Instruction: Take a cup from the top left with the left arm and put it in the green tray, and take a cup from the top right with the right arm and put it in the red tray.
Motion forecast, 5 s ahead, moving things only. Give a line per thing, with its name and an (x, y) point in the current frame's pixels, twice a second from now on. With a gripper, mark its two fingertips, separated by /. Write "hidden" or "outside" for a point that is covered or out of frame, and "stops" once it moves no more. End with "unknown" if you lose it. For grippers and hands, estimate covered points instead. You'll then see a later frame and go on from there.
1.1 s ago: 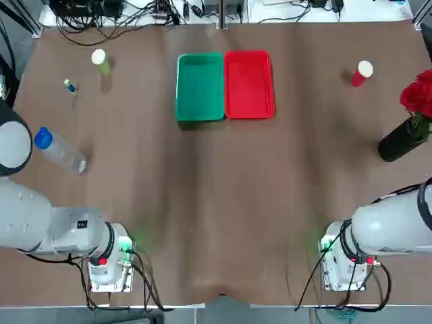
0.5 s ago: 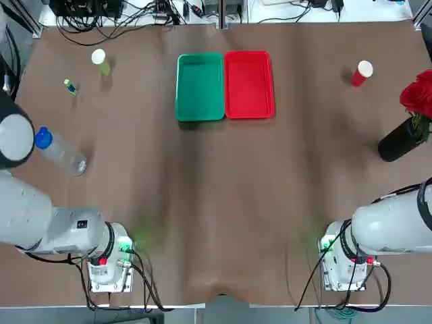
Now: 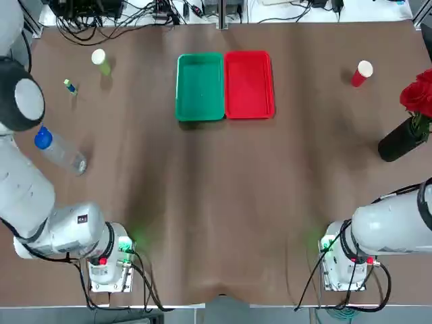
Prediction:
green paper cup: (101, 62) (101, 62) (101, 62) (101, 62) (99, 54) (120, 50) (150, 58) (174, 72) (194, 85) stops
red paper cup: (362, 74) (362, 74) (362, 74) (362, 74) (362, 74) (362, 74) (360, 72) (357, 70) (349, 64) (315, 47) (277, 51)
left gripper: outside outside (94, 55)/(110, 55) (100, 58)/(108, 58) (102, 51)/(105, 51) (123, 46)/(127, 46) (153, 54)/(156, 54) (176, 68)/(180, 68) (196, 79)/(200, 80) (197, 82)/(203, 81) (191, 73)/(204, 68)
right gripper: outside outside (356, 51)/(377, 53) (351, 59)/(371, 61) (348, 65)/(366, 68) (349, 69)/(362, 70) (349, 69)/(358, 70) (349, 66)/(355, 67) (343, 58)/(347, 59) (310, 38)/(313, 38) (271, 41)/(275, 41)

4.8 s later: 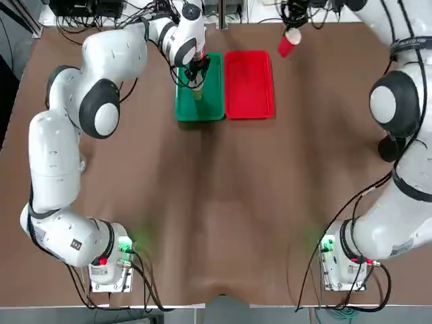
red paper cup: (290, 43) (259, 63) (255, 73) (251, 82) (249, 81) stops
left gripper: (194, 82)/(205, 80) (187, 58)/(201, 51) outside outside outside outside outside outside outside outside outside
right gripper: (284, 33)/(288, 32) (252, 54)/(256, 53) (249, 65)/(252, 64) (245, 76)/(248, 76) (242, 71)/(251, 74) (241, 62)/(254, 69) (273, 35)/(287, 35) (298, 16)/(312, 12) outside outside outside

